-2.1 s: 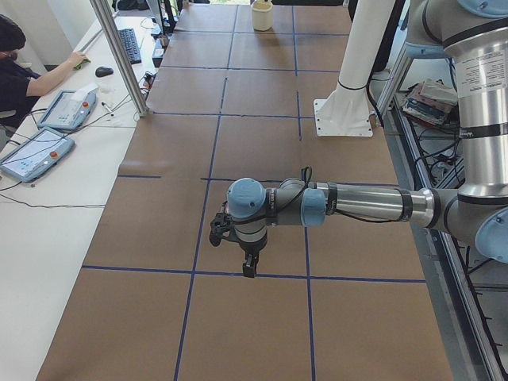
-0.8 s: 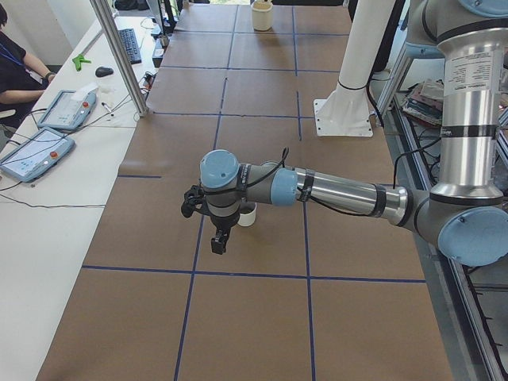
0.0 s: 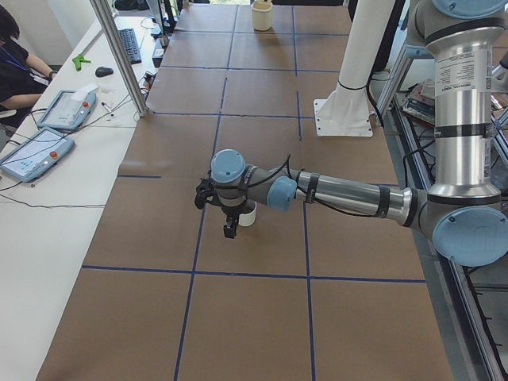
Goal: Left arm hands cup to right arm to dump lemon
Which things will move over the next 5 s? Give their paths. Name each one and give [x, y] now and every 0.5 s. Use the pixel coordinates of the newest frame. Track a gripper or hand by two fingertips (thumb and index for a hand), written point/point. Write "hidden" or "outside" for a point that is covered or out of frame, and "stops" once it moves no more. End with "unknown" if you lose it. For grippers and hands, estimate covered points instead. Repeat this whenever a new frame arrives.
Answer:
white mug: [245, 214] [245, 214] [245, 214] [244, 211] [244, 206] [231, 191] [222, 171] [220, 147] [223, 128] [228, 116] [232, 108]
robot's left gripper: [233, 234]/[240, 210] [239, 227]/[241, 206] [241, 229]/[243, 208] [243, 222]/[244, 212] [246, 212]/[246, 211] [237, 201]/[237, 200] [226, 174]/[226, 173] [227, 149]/[226, 149] [232, 126]/[231, 125] [237, 109]/[237, 109] [241, 102]/[240, 101]
robot's right gripper: [267, 7]/[266, 0] [267, 6]/[266, 0] [267, 6]/[265, 0] [267, 6]/[265, 0] [267, 6]/[265, 0] [262, 6]/outside [254, 11]/[248, 4] [249, 26]/[239, 20] [239, 41]/[227, 36] [241, 63]/[227, 56] [252, 82]/[238, 74]

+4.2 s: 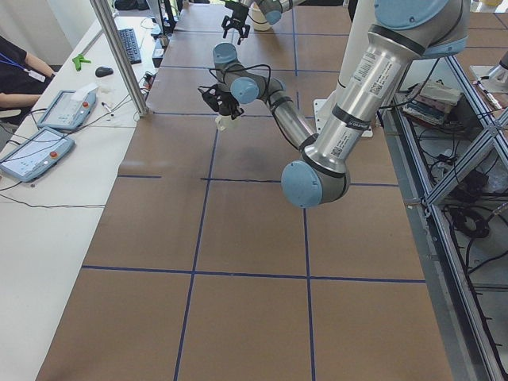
white mug: [225, 121] [229, 114] [234, 106] [239, 98] [245, 93] [248, 89] [248, 85] [248, 85] [248, 85] hidden hidden
robot's left gripper: [234, 119]/[234, 118] [239, 105]/[238, 105] [242, 100]/[242, 100] [247, 96]/[247, 95] [253, 90]/[253, 90] [258, 85]/[257, 85] [259, 84]/[258, 83] [262, 85]/[252, 73] [257, 106]/[248, 91] [248, 140]/[246, 124] [237, 173]/[241, 156]
robot's right gripper: [239, 48]/[226, 43] [244, 71]/[229, 64] [256, 84]/[241, 76] [260, 87]/[245, 80] [260, 87]/[245, 80] [260, 87]/[245, 80] [258, 87]/[245, 80] [257, 87]/[244, 80] [256, 87]/[243, 80] [247, 81]/[237, 75] [235, 65]/[229, 60]

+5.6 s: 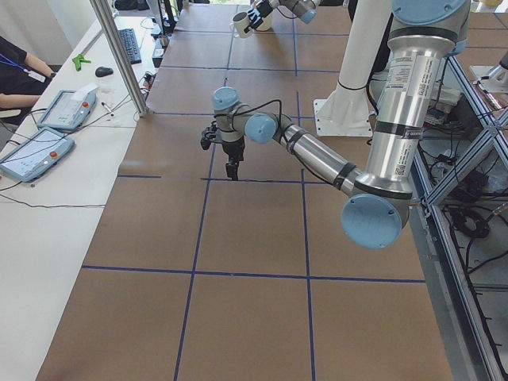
white mug: [241, 25] [251, 15] [260, 6] [262, 4] [263, 2] hidden hidden hidden hidden hidden hidden
robot's right gripper: [245, 34]/[241, 29] [258, 25]/[254, 20] [268, 12]/[265, 9] [269, 3]/[267, 8] outside/[263, 10] outside/[259, 6] outside outside stops

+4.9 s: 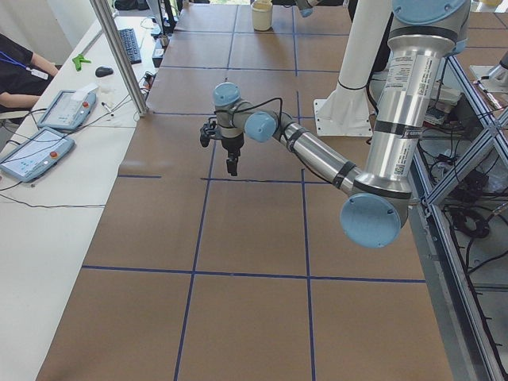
white mug: hidden hidden hidden hidden hidden hidden [238, 4] [232, 26] [226, 44] hidden hidden
robot's left gripper: [234, 176]/[238, 158] [234, 175]/[238, 157] [235, 176]/[238, 158] [235, 177]/[238, 159] [235, 177]/[238, 159] [235, 176]/[238, 158] [234, 168]/[238, 151] [237, 151]/[241, 134] [238, 141]/[239, 124] [241, 120]/[237, 104] [243, 104]/[235, 89]
robot's right gripper: outside outside outside outside outside outside [242, 6]/[238, 7] [238, 32]/[230, 28] [231, 61]/[223, 55] [232, 84]/[224, 76] [232, 99]/[225, 89]

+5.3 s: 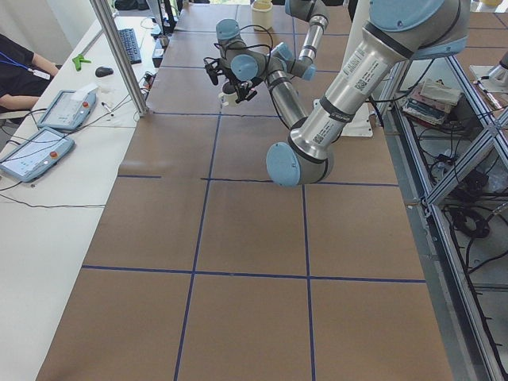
white mug: [229, 94] [232, 97] [236, 99] [238, 100] [238, 101] [239, 101] [239, 102] [238, 103] [237, 103] [218, 112] [209, 130]
person's right-side hand: [56, 75]/[60, 77] [56, 75]/[60, 77] [56, 75]/[60, 77] [56, 75]/[60, 77] [56, 75]/[60, 77] [56, 75]/[60, 77] [56, 75]/[60, 77] [56, 75]/[60, 77] [56, 75]/[60, 77] [61, 69]/[64, 70] [63, 64]/[68, 63]
robot's left gripper: [241, 101]/[233, 86] [243, 104]/[236, 89] [248, 105]/[241, 92] [247, 105]/[243, 97] [247, 105]/[245, 100] [246, 104]/[246, 103] [246, 104]/[246, 103] [245, 104]/[245, 103] [244, 105]/[244, 105] [224, 112]/[223, 111] [207, 135]/[207, 134]
robot's right gripper: [236, 102]/[229, 92] [243, 105]/[236, 95] [245, 106]/[238, 96] stops

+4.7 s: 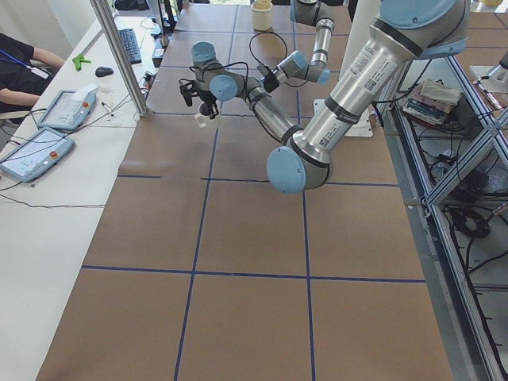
white mug: [209, 117] [210, 141] [215, 164] [227, 189] [233, 200] [234, 204] [235, 208] [236, 210] [237, 211] hidden hidden
person's right-side hand: [63, 66]/[67, 67] [64, 62]/[69, 60] [66, 58]/[70, 56] [68, 56]/[72, 54] [65, 59]/[70, 57] [61, 63]/[66, 62] [56, 67]/[62, 67] [51, 69]/[56, 70] [48, 70]/[54, 71] [51, 68]/[59, 68] [53, 68]/[61, 66]
robot's left gripper: [213, 119]/[213, 118] [204, 145]/[204, 144] [214, 167]/[214, 166] [229, 193]/[229, 192] [231, 208]/[231, 207] [231, 213]/[231, 212] [234, 212]/[234, 211] [234, 214]/[234, 210] [232, 224]/[236, 204] [230, 256]/[238, 231] [238, 269]/[245, 242]
robot's right gripper: [250, 109]/[241, 97] [242, 106]/[235, 94] [225, 97]/[219, 86] [217, 65]/[213, 55] [222, 33]/[217, 26] [229, 17]/[224, 11] [237, 15]/[232, 9] [239, 15]/[234, 9] [243, 9]/[238, 3] [251, 3]/outside [260, 5]/outside

